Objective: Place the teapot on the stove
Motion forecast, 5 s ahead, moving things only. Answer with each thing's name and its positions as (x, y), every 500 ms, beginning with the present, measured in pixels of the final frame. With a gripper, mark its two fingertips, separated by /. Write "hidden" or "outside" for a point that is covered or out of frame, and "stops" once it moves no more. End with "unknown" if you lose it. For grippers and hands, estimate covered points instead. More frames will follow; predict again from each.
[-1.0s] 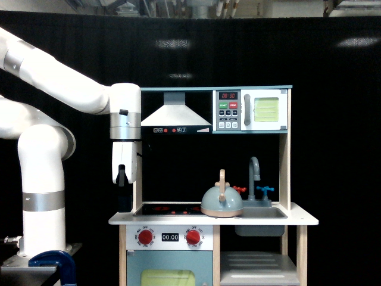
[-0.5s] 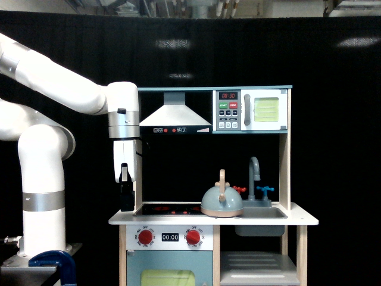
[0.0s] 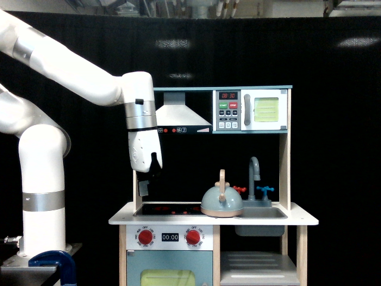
blue toy teapot: (222, 197) (222, 197) (222, 197) (222, 197) (222, 197) (222, 197) (222, 197) (221, 197) (192, 195) (164, 192) (164, 193)
gripper: (147, 193)/(163, 197) (172, 186)/(203, 189) (189, 182)/(222, 185) (195, 179)/(226, 182) (204, 177)/(234, 179) (208, 176)/(237, 179) (222, 179)/(227, 180) (223, 176)/(223, 176) (196, 170)/(196, 170) (170, 175)/(170, 175) (152, 174)/(173, 176)

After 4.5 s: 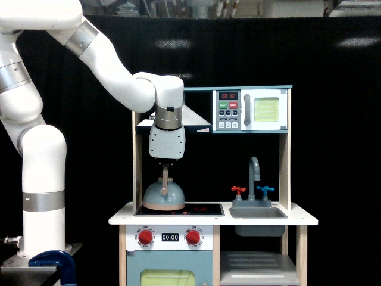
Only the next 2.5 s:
gripper: (170, 175)/(170, 175) (152, 174)/(173, 176) (147, 174)/(174, 176) (150, 170)/(177, 172) (144, 152)/(173, 154) (136, 141)/(166, 143)

